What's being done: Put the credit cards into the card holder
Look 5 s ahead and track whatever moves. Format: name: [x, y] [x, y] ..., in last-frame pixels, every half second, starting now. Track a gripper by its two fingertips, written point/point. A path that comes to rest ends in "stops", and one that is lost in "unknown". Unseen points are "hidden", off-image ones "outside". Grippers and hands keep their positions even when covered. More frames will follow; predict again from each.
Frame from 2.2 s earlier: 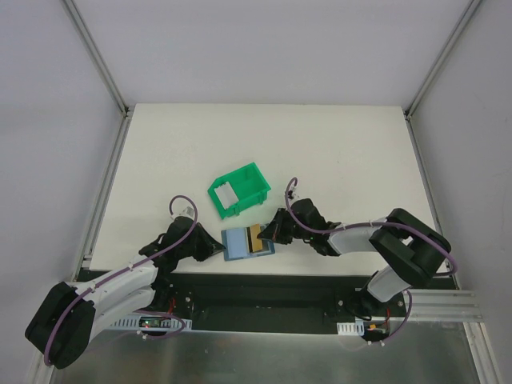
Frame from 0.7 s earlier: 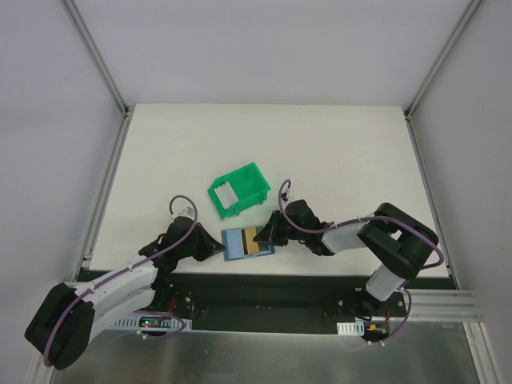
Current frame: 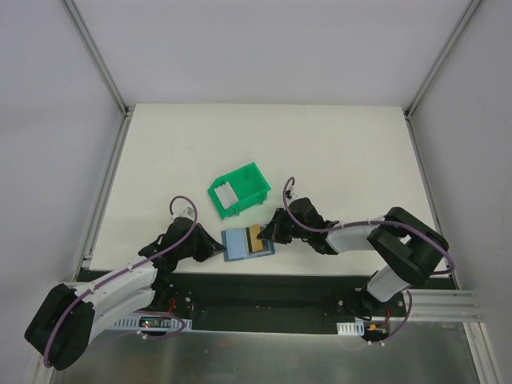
gold card with black stripe: [255, 238] [252, 240] [255, 241] [254, 242] [250, 242] [245, 243] stops
robot's right gripper: [258, 237]/[258, 237] [254, 239]/[254, 239] [258, 240]/[258, 240] [257, 241]/[257, 241] [253, 241]/[253, 241] [247, 243]/[248, 243] [249, 241]/[254, 242] [236, 242]/[240, 242] [244, 243]/[251, 242] [242, 245]/[246, 244] [243, 245]/[245, 245]

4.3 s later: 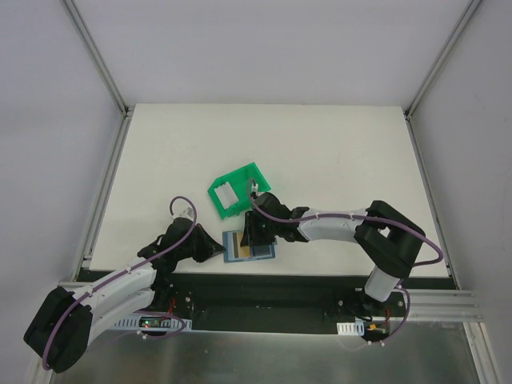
robot's right gripper: [241, 245]/[248, 244] [242, 245]/[245, 245] [241, 243]/[249, 241] [232, 242]/[242, 239] [232, 243]/[244, 239] [236, 244]/[243, 241] [242, 242]/[246, 240] [251, 239]/[255, 237] [262, 240]/[269, 237] [256, 232]/[264, 229] [250, 219]/[261, 216]

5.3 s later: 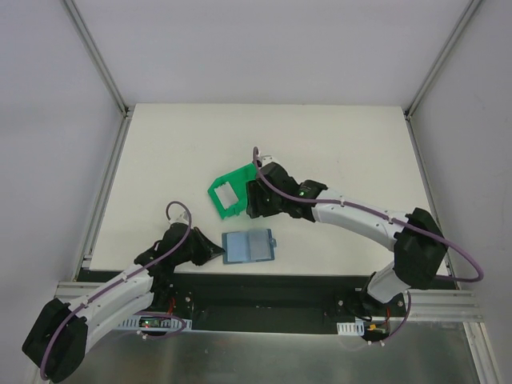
gold credit card: hidden hidden hidden hidden hidden hidden [235, 189] [245, 182] [256, 210] [251, 237] [247, 242]
robot's right gripper: [248, 210]/[261, 207] [229, 194]/[242, 191] [224, 192]/[237, 189] [222, 192]/[236, 190] [225, 192]/[232, 191] [228, 190]/[230, 190] [232, 186]/[232, 186] [240, 173]/[240, 173] [256, 208]/[256, 208] [250, 234]/[250, 234] [249, 238]/[249, 238]

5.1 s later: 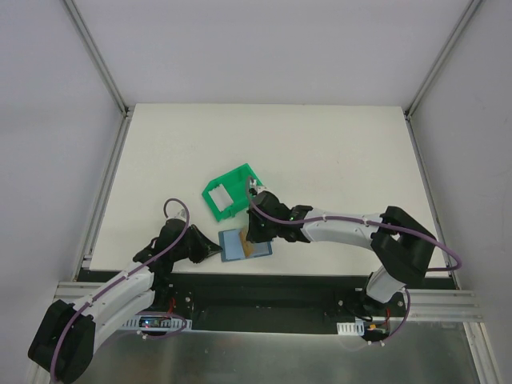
gold credit card: [246, 242] [249, 241] [251, 240] [249, 239] [248, 240] [249, 238] [253, 232] [255, 222] [252, 209] [242, 231] [242, 231]
robot's left gripper: [222, 248]/[222, 248] [222, 248]/[222, 248] [221, 248]/[221, 248] [221, 248]/[221, 248] [221, 248]/[221, 248] [221, 248]/[221, 248] [220, 247]/[220, 247] [216, 245]/[216, 245] stops
robot's right gripper: [247, 238]/[247, 238] [251, 238]/[251, 238] [255, 235]/[255, 235] [251, 235]/[251, 235] [250, 237]/[250, 237] [251, 235]/[251, 235] [254, 228]/[254, 228] [263, 217]/[263, 217] [256, 205]/[256, 205] [245, 227]/[245, 227] [245, 227]/[245, 227]

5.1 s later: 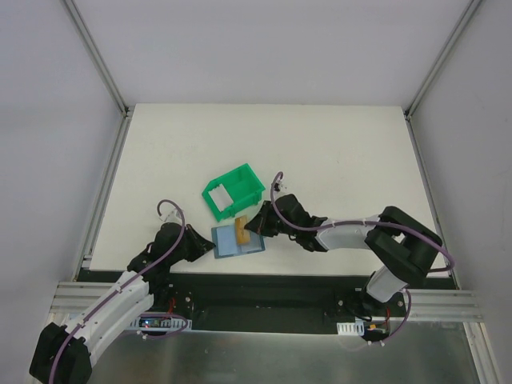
gold credit card: [242, 230] [242, 237] [243, 237] [242, 238] [244, 236] [247, 235] [250, 236] [252, 237] [249, 240] [252, 239] [253, 239]
blue card holder: [238, 239] [238, 239] [238, 239] [238, 239] [239, 240] [240, 242] [243, 243] stops
robot's right gripper: [245, 227]/[245, 227] [246, 233]/[246, 233] [247, 234]/[247, 234] [245, 236]/[245, 236] [248, 231]/[248, 231] [253, 233]/[253, 233] [258, 230]/[258, 230] [255, 234]/[255, 234] stops

